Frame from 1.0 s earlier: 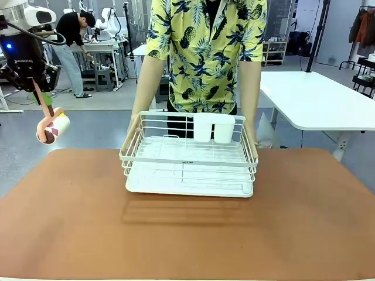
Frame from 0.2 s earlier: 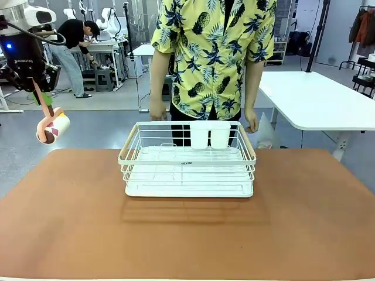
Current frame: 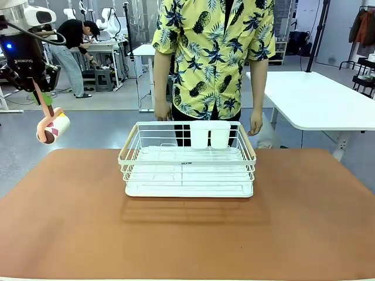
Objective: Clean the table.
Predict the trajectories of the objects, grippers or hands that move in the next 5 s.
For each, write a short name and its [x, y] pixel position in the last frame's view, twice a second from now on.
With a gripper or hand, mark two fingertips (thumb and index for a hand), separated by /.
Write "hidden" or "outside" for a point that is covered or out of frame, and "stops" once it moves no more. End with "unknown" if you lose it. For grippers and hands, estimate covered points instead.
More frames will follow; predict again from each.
pink lint roller: [51, 119] [50, 120] [58, 120] [74, 131] [74, 151] [77, 165] [79, 172] [78, 177] [77, 182] stops
hand on the left: [170, 118]/[164, 127] [166, 125]/[162, 134] [146, 128]/[140, 135] [133, 129]/[129, 137] [141, 130]/[135, 139] [151, 130]/[146, 138] stops
hand on the right: [251, 129]/[248, 135] [241, 124]/[242, 131] [216, 124]/[220, 131] [197, 124]/[201, 132] [211, 124]/[214, 131] [216, 124]/[219, 132] stops
robot's left gripper: [49, 104]/[41, 104] [49, 104]/[41, 104] [54, 103]/[47, 105] [69, 114]/[66, 118] [67, 141]/[65, 146] [70, 151]/[68, 155] [77, 151]/[68, 167] [76, 147]/[67, 163] [71, 147]/[56, 165] stops

